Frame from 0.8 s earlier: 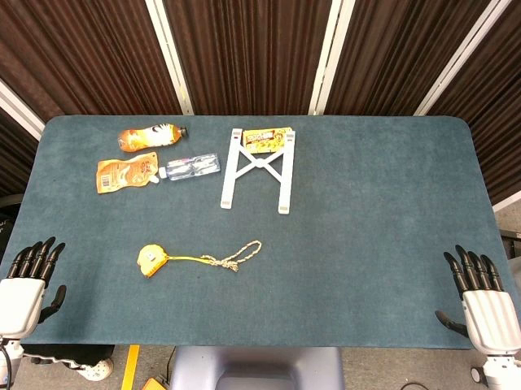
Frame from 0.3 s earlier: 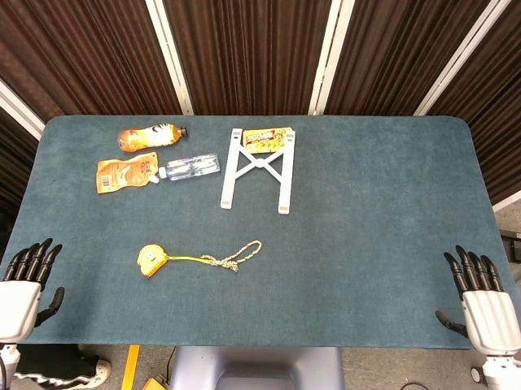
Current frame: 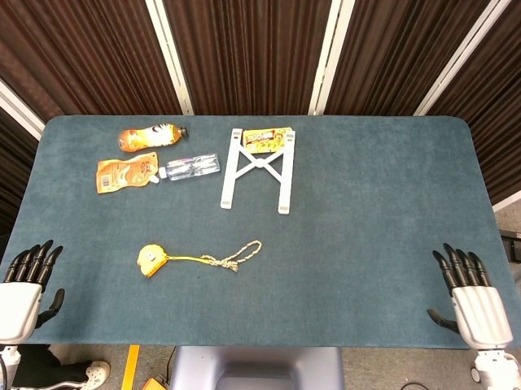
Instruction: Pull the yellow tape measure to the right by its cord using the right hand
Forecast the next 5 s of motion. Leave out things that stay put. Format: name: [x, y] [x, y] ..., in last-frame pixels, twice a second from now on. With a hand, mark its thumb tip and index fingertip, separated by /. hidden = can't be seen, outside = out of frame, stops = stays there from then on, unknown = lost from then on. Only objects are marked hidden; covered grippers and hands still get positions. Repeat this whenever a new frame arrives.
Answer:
yellow tape measure: [154, 260] [154, 260] [154, 260] [154, 260] [154, 260] [154, 260] [154, 260] [154, 260] [154, 260] [162, 259] [189, 258]
braided beige cord: [235, 257] [235, 257] [235, 257] [235, 257] [235, 257] [235, 257] [235, 257] [234, 258] [235, 254] [244, 251] [270, 250]
left robot hand: [62, 289]/[62, 247] [61, 291]/[62, 248] [59, 290]/[59, 247] [56, 290]/[56, 247] [52, 289]/[51, 245] [49, 288]/[47, 245] stops
right robot hand: [428, 310]/[434, 252] [371, 280]/[357, 223] [320, 270]/[305, 224] [276, 260]/[261, 225] [260, 256]/[250, 229] [257, 254]/[250, 235] [255, 253]/[251, 242] [255, 252]/[253, 246] [259, 252]/[257, 246] [269, 251]/[267, 244] [298, 250]/[295, 243]

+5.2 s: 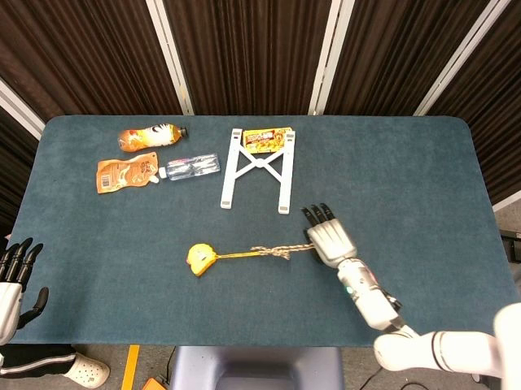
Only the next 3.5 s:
yellow tape measure: [204, 258] [276, 258] [332, 258] [373, 258] stops
braided beige cord: [285, 250] [361, 245] [422, 247] [466, 245] [416, 233] [383, 236] stops
left robot hand: [45, 288]/[42, 244] [50, 288]/[50, 245] [53, 288]/[52, 245] [54, 288]/[53, 245] [52, 288]/[50, 245] [50, 288]/[48, 244] [51, 288]/[50, 244] [52, 289]/[52, 245]
right robot hand: [313, 249]/[310, 243] [388, 245]/[388, 236] [453, 247]/[455, 239] [494, 245]/[498, 237] [431, 248]/[430, 217] [414, 273]/[414, 213] [444, 295]/[457, 233] [465, 312]/[484, 253]

